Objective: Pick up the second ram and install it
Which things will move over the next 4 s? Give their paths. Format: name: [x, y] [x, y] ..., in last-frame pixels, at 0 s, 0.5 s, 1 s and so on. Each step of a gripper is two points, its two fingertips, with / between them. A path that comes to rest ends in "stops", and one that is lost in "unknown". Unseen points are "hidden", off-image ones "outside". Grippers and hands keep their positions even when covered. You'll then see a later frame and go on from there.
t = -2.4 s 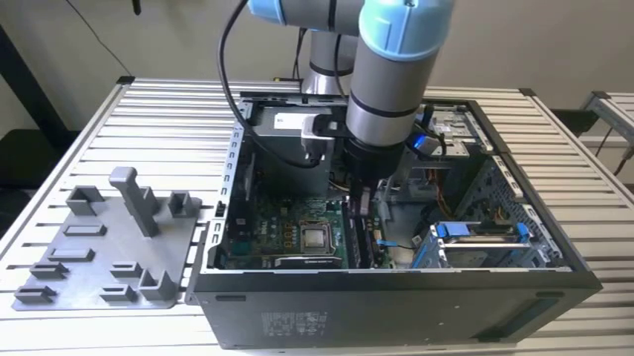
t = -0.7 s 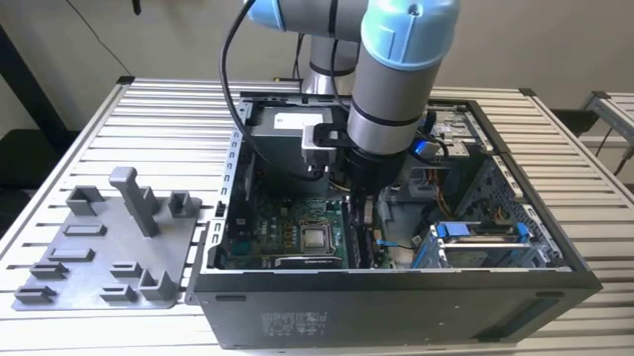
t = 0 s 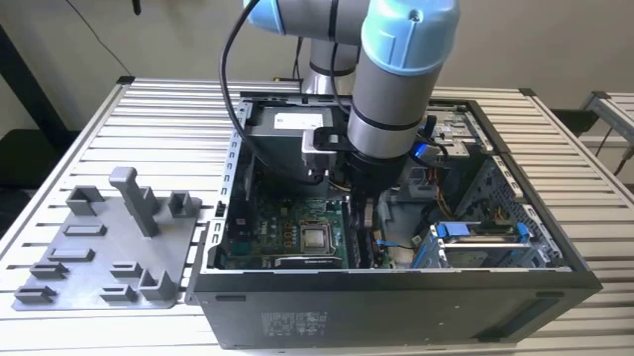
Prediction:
gripper: [359, 224]/[359, 224] [358, 227]/[358, 227] [357, 230]/[357, 230] [358, 226]/[358, 226] [359, 222]/[359, 222] [359, 219]/[359, 220] [360, 216]/[360, 216] [361, 211]/[361, 211] [362, 209]/[362, 209]

